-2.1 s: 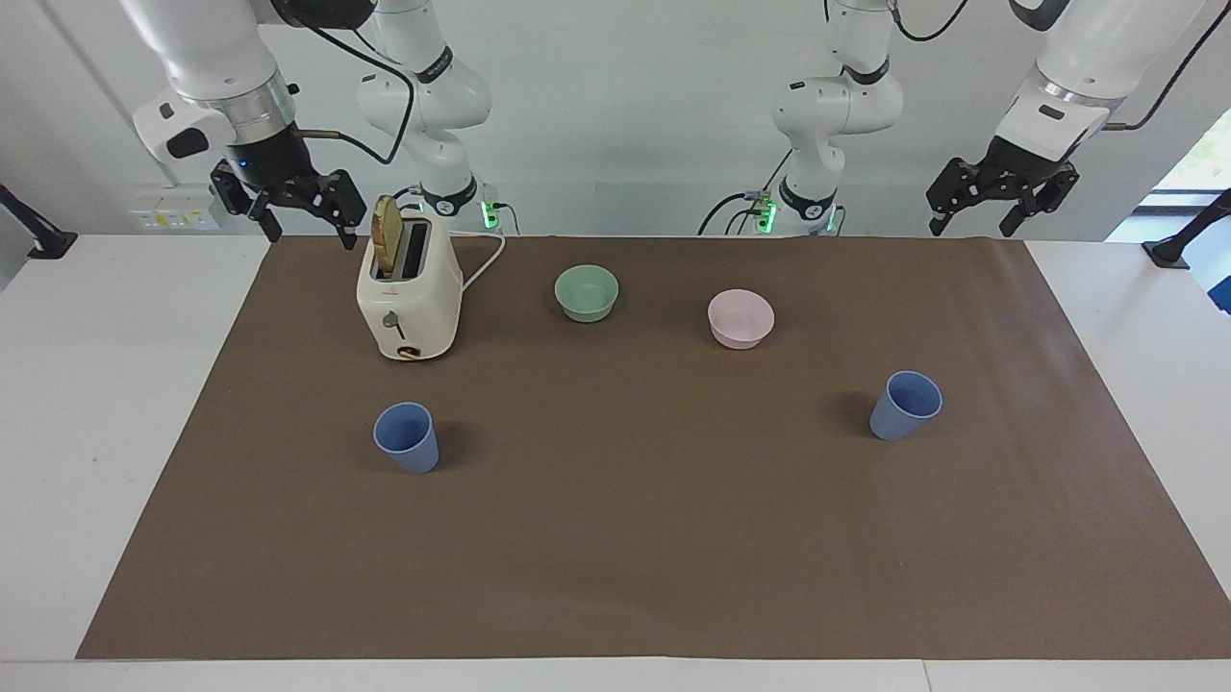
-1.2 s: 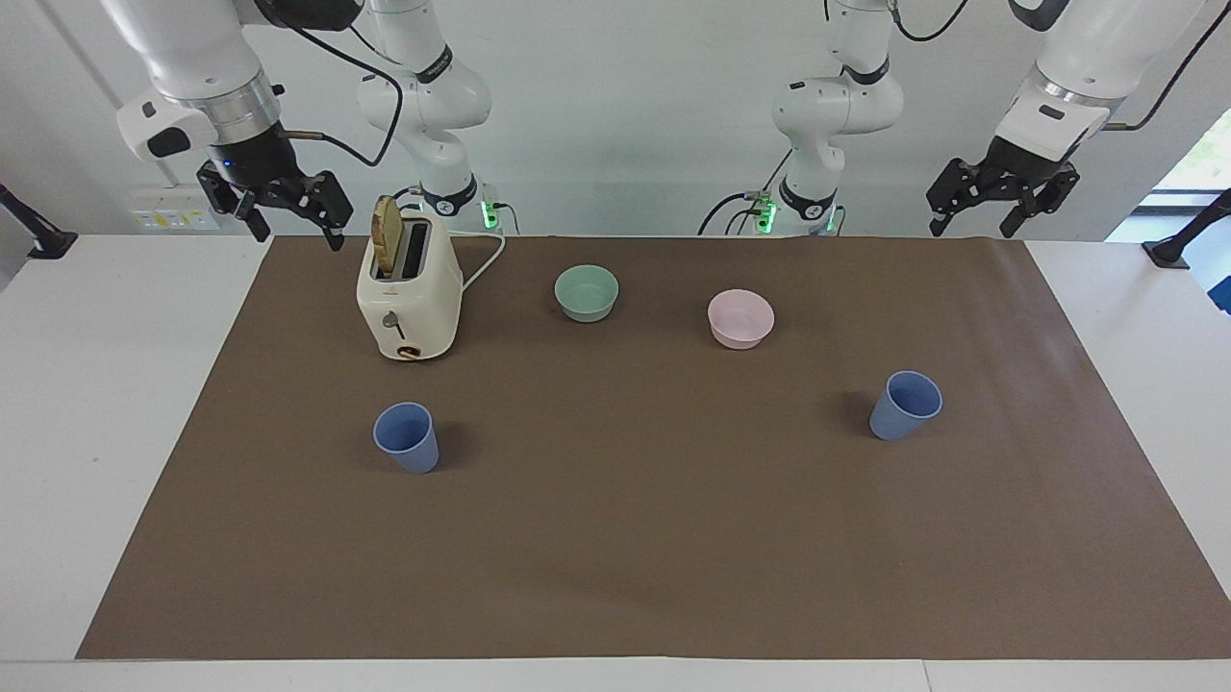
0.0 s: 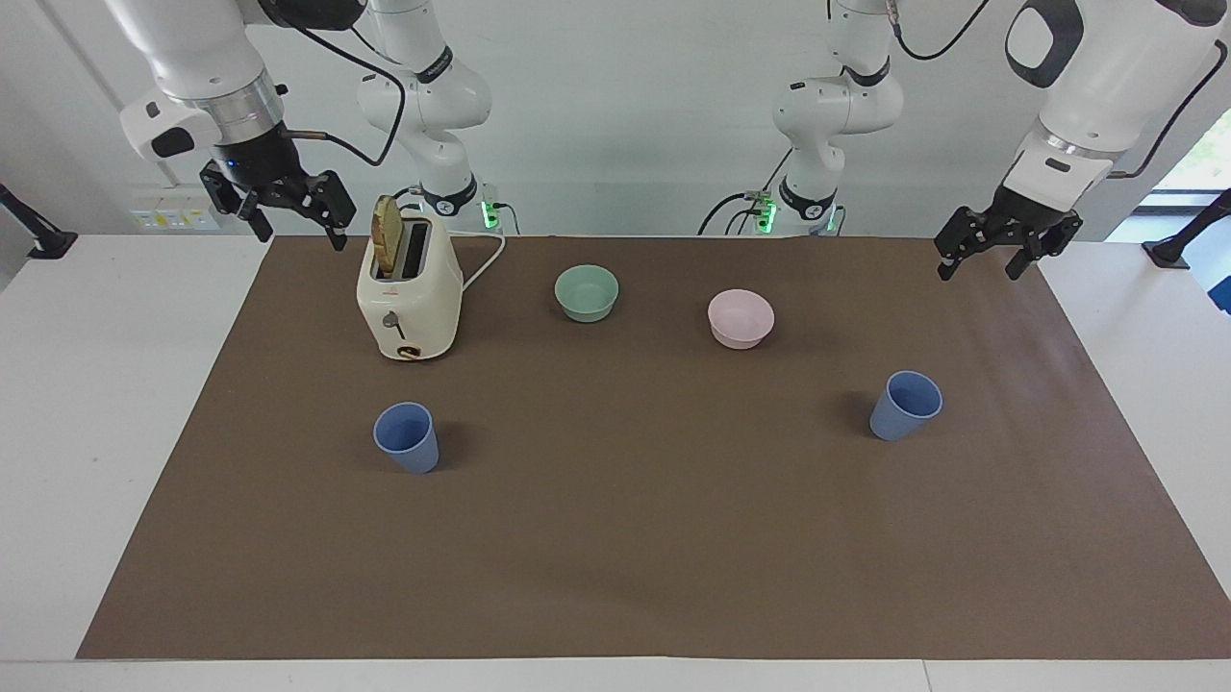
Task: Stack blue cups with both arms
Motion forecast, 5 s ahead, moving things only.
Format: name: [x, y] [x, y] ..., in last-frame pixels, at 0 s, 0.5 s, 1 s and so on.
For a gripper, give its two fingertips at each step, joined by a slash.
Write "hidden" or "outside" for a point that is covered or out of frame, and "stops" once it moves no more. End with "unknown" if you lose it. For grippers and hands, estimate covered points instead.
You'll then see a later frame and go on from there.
blue plastic cup: [904, 406] [904, 406] [904, 406] [904, 406] [905, 407] [915, 410] [925, 403] [854, 388] [735, 388] [685, 394] [670, 394]
right gripper: [944, 279]/[1012, 279] [943, 298]/[1009, 296] [933, 359]/[975, 360] [920, 400]/[931, 406] [913, 401]/[924, 406] [930, 403]/[938, 407] [940, 395]/[948, 399] [869, 378]/[876, 382] [748, 376]/[756, 380] [692, 383]/[701, 387] [676, 389]/[690, 391]

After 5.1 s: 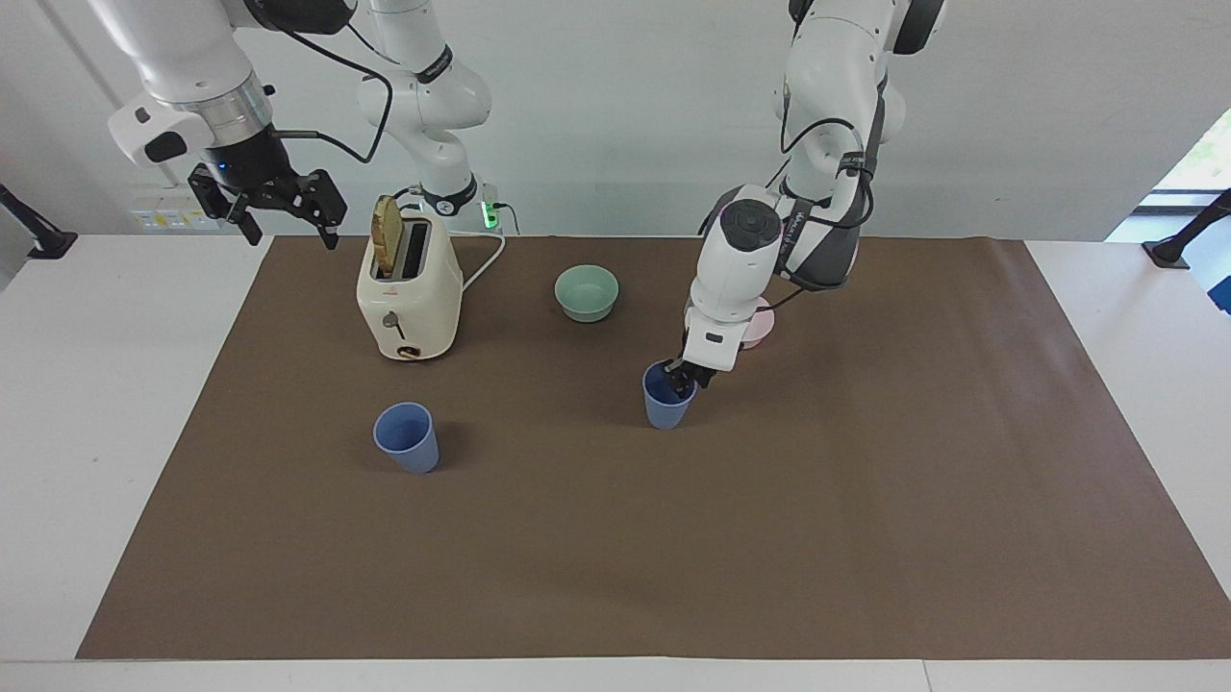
blue plastic cup: [406, 436] [406, 436] [406, 436] [406, 436] [406, 436] [406, 436] [407, 434] [432, 404] [517, 366] [604, 354] [671, 356]
left gripper: [256, 244]/[331, 248] [255, 253]/[331, 257] [258, 299]/[334, 303] [278, 377]/[352, 380] [304, 410]/[371, 412] [341, 422]/[390, 421] [372, 429]/[392, 424] [400, 399]/[409, 395] [484, 357]/[494, 354] [572, 343]/[581, 341] [641, 345]/[650, 343]
right gripper: [675, 390]/[690, 392] [697, 389]/[723, 384] [792, 375]/[843, 355] [859, 356]/[916, 342] [903, 344]/[964, 335] [944, 298]/[1012, 298] [955, 249]/[1028, 253] [949, 231]/[1021, 235] stops

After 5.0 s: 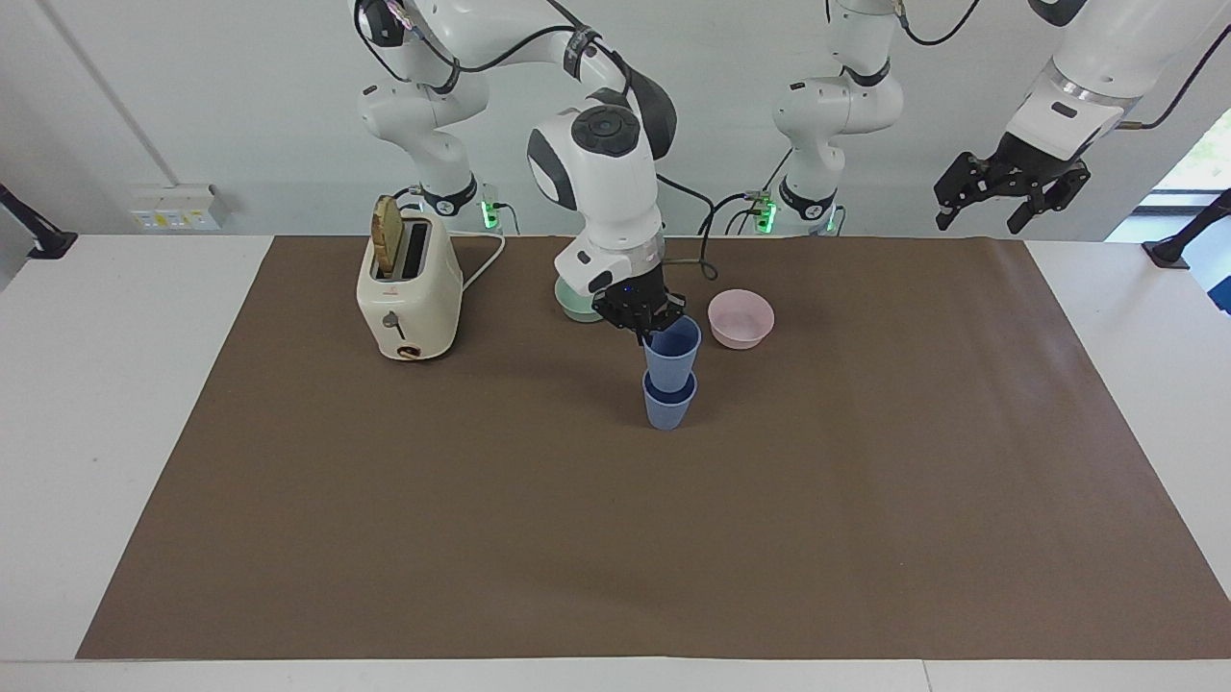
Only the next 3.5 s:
blue plastic cup: [671, 356] [671, 367] [671, 380] stops
left gripper: [640, 344]/[650, 342] [644, 357]/[652, 354] [644, 371]/[652, 367] [609, 350]/[638, 350] [531, 306]/[589, 314] [438, 268]/[502, 277] [339, 232]/[408, 239] [304, 221]/[379, 227]

